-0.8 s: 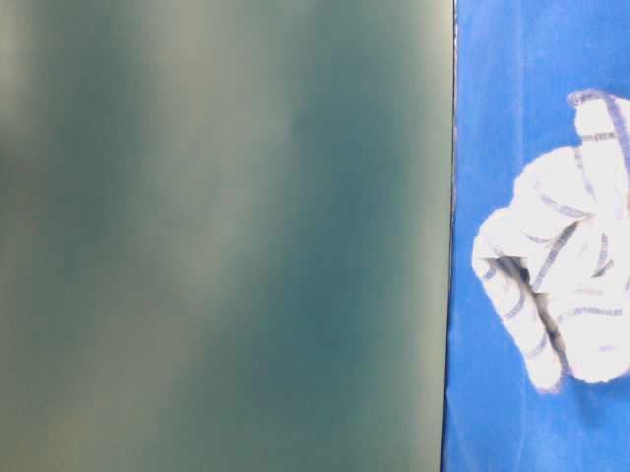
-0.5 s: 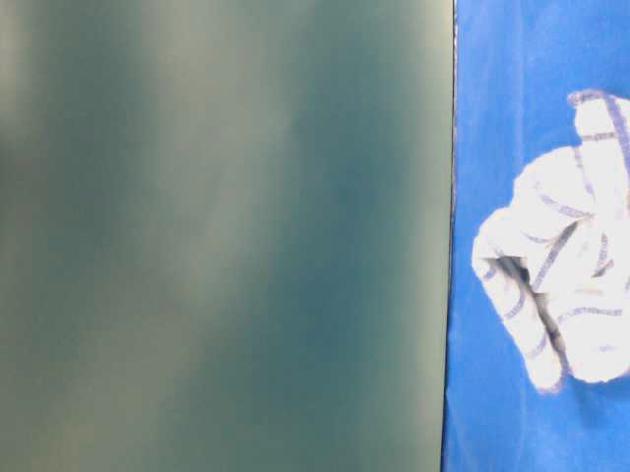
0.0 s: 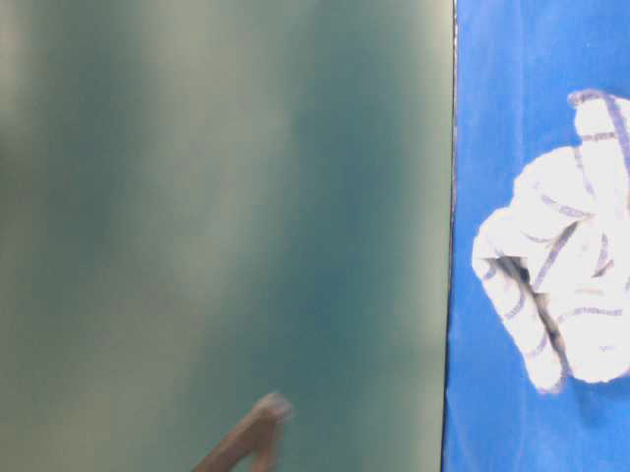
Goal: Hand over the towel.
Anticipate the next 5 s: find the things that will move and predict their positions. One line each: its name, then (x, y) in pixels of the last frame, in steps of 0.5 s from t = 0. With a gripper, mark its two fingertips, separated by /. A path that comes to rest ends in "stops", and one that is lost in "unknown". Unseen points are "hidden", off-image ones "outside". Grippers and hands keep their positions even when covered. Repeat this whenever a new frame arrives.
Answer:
white towel with blue stripes: (569, 251) (569, 251) (571, 251) (495, 241) (361, 248) (227, 254) (202, 254) (211, 314) (217, 350) (213, 339) (208, 158)
left gripper: (282, 405)/(271, 401) (561, 346)/(542, 354) (592, 352)/(581, 354) (394, 320)/(382, 321) (251, 331)/(241, 333) (109, 342)/(99, 346) (78, 347)/(69, 351) (66, 354)/(56, 358) (60, 362)/(50, 365) (75, 356)/(56, 368) (74, 385)/(29, 419)
right gripper: outside outside outside outside outside outside (175, 163)/(189, 155) (189, 262)/(193, 244) (198, 321)/(196, 305) (193, 303)/(192, 293) (163, 70)/(163, 60)

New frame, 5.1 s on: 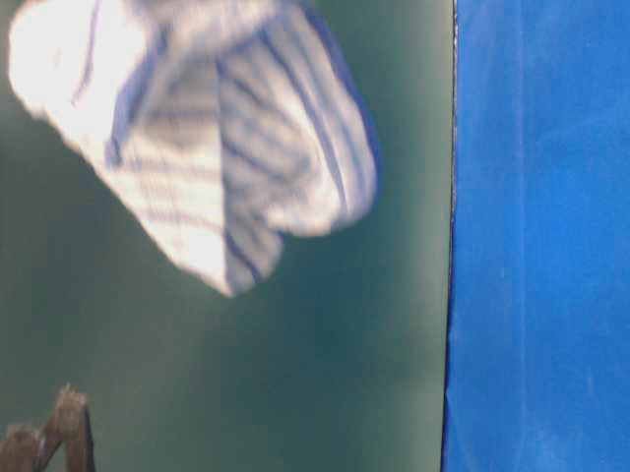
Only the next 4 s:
white towel with blue stripes: (207, 123) (217, 84) (425, 173) (553, 229) (546, 237) (555, 259) (577, 275) stops
left gripper: (73, 391)/(24, 429) (71, 425)/(20, 466) (79, 422)/(28, 464) (87, 421)/(37, 464) (92, 422)/(41, 465) (92, 422)/(41, 465) (94, 423)/(44, 466) outside outside
right gripper: (157, 25)/(157, 15) (139, 1)/(143, 1) (385, 139)/(382, 134) (537, 224)/(528, 216) (508, 212)/(497, 201) (331, 142)/(319, 131) (134, 46)/(111, 32) outside outside

